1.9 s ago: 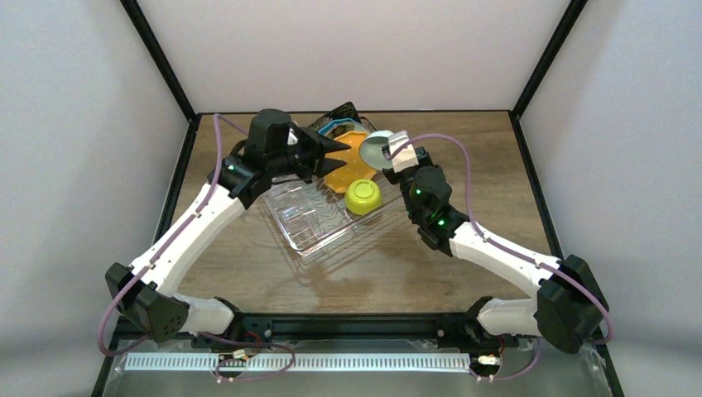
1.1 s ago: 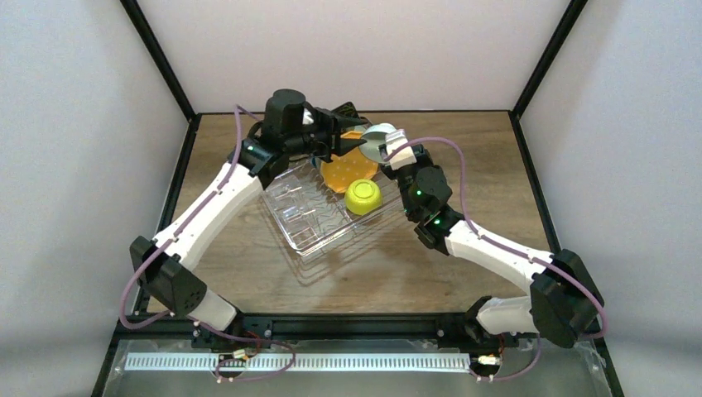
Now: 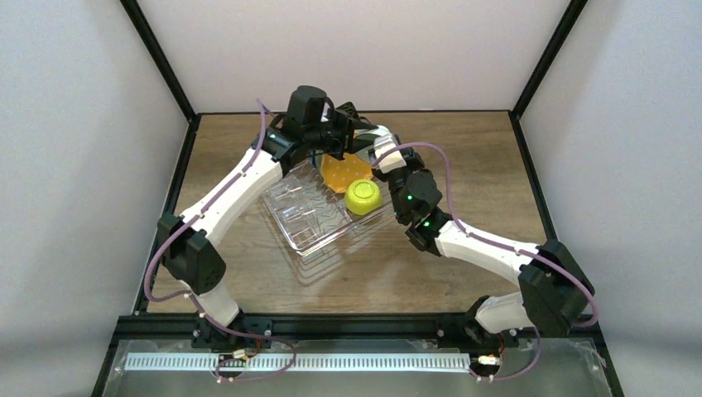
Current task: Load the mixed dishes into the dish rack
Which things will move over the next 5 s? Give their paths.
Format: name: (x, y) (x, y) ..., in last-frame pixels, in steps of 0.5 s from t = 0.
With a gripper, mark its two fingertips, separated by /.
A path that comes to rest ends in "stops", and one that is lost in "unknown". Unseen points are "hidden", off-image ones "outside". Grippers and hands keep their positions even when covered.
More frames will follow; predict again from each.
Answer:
pale green bowl: (372, 146) (369, 148) (369, 149) (369, 150) (370, 157) (373, 160) (378, 162) (383, 170) (385, 177) (384, 180) (383, 183)
left gripper: (378, 127)/(374, 143) (380, 131)/(374, 144) (380, 133)/(374, 143) (380, 136)/(374, 143) (373, 141)/(371, 145) (371, 145)/(369, 148) (377, 146)/(374, 151) (383, 156)/(380, 160) (386, 163)/(382, 167) (385, 166)/(382, 170) (384, 169)/(381, 173)
right gripper: (373, 152)/(383, 145) (366, 155)/(380, 147) (364, 156)/(380, 148) (362, 158)/(380, 149) (360, 163)/(392, 143) (378, 160)/(407, 138) (390, 155)/(419, 137) (399, 144)/(429, 135) (400, 141)/(430, 138) (398, 145)/(424, 142) (395, 149)/(419, 147)

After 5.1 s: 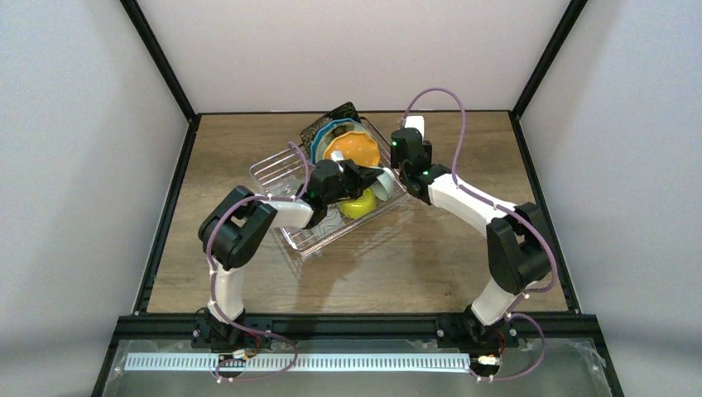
pale green bowl: (383, 183) (382, 184) (381, 184) (380, 183) (380, 183) (378, 184) (375, 185) (372, 186) (368, 188) (362, 191) (356, 193)
left gripper: (384, 170)/(381, 173) (383, 170)/(380, 173) (382, 170)/(379, 173) (381, 170)/(378, 173) (380, 171)/(376, 174) (378, 172)/(374, 175) (376, 174)/(372, 177) (373, 176)/(370, 179) (369, 182)/(366, 184) (359, 184)/(355, 189) (349, 184)/(343, 192)
right gripper: (395, 150)/(418, 148) (391, 155)/(411, 154) (388, 160)/(404, 159) (384, 169)/(398, 168) (383, 172)/(395, 172) (382, 173)/(394, 173) (379, 174)/(391, 174) (377, 176)/(389, 176) (374, 177)/(386, 177) (364, 179)/(376, 179) (355, 180)/(367, 180)

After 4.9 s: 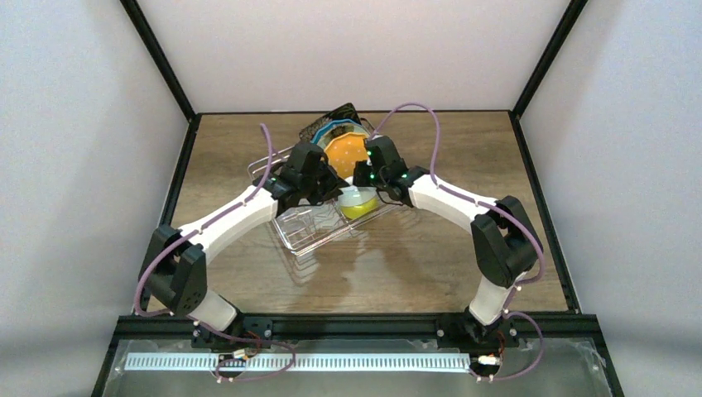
left gripper: (350, 184)/(344, 192) (346, 184)/(339, 193) (336, 172)/(327, 183) (294, 167)/(284, 180) (272, 189)/(263, 200) (273, 197)/(264, 208) (275, 198)/(267, 209) stops
right gripper: (354, 181)/(366, 181) (356, 178)/(368, 178) (358, 166)/(370, 166) (371, 143)/(384, 141) (385, 145)/(397, 141) stops

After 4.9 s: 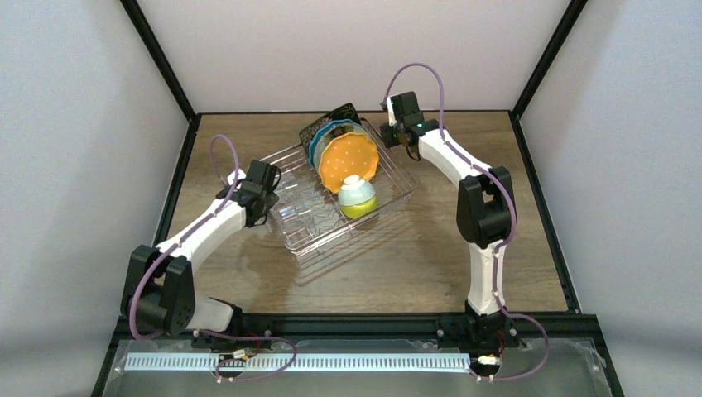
pale green bowl: (355, 191) (355, 191) (355, 191) (355, 191) (355, 192) (359, 196) (363, 198) (366, 197) stops
wire dish rack: (330, 189) (330, 189) (330, 189) (330, 189) (332, 188) (339, 188) (346, 186) (350, 184) stops
orange dotted plate: (349, 162) (349, 162) (349, 162) (349, 162) (351, 164) (359, 167) (366, 168) (372, 168) stops
left gripper: (279, 198)/(269, 207) (279, 198)/(269, 206) (279, 197)/(270, 205) (279, 196)/(271, 203) (281, 193)/(273, 199) (285, 186)/(277, 190) (290, 178)/(282, 183) (294, 172)/(285, 177) (294, 171)/(285, 176) (295, 169)/(285, 175) (289, 166)/(279, 170)
right gripper: (385, 145)/(396, 140) (385, 147)/(394, 144) (384, 150)/(392, 147) (385, 153)/(391, 151) (388, 158)/(393, 156) (395, 166)/(401, 165) (402, 171)/(408, 170) (407, 173)/(412, 172) (408, 172)/(415, 171) (410, 171)/(418, 170) (412, 166)/(422, 166)

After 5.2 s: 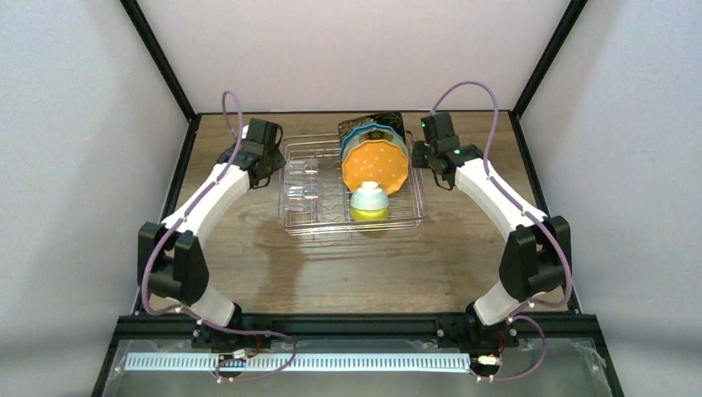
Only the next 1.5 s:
left gripper: (285, 163)/(275, 168) (257, 160)/(245, 166) (250, 171)/(237, 176) (246, 178)/(233, 182)
right gripper: (414, 163)/(424, 163) (432, 149)/(445, 149) (445, 161)/(459, 161) (453, 169)/(467, 169)

